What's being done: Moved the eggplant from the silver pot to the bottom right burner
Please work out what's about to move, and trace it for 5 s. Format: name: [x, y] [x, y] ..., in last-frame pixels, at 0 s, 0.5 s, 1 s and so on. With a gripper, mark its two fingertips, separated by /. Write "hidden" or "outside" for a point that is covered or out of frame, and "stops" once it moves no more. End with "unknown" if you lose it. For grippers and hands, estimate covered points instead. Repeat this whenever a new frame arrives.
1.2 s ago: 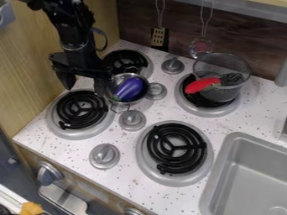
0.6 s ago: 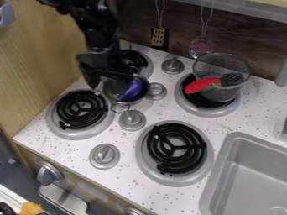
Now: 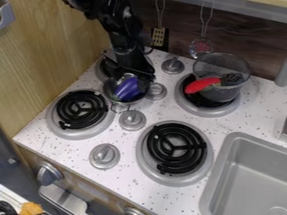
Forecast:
purple toy eggplant: [129, 89] [129, 89] [129, 90] [128, 91] [127, 91] [132, 82] [142, 91] [153, 120] [164, 139] [164, 141] [168, 141]
black robot gripper: [113, 84]/[142, 92] [112, 82]/[140, 91] [112, 86]/[138, 94] [114, 92]/[138, 100] [116, 93]/[137, 99] [121, 85]/[141, 91] [129, 95]/[153, 101] [140, 124]/[167, 128] [150, 143]/[178, 145] [149, 147]/[181, 149] [150, 143]/[184, 144]

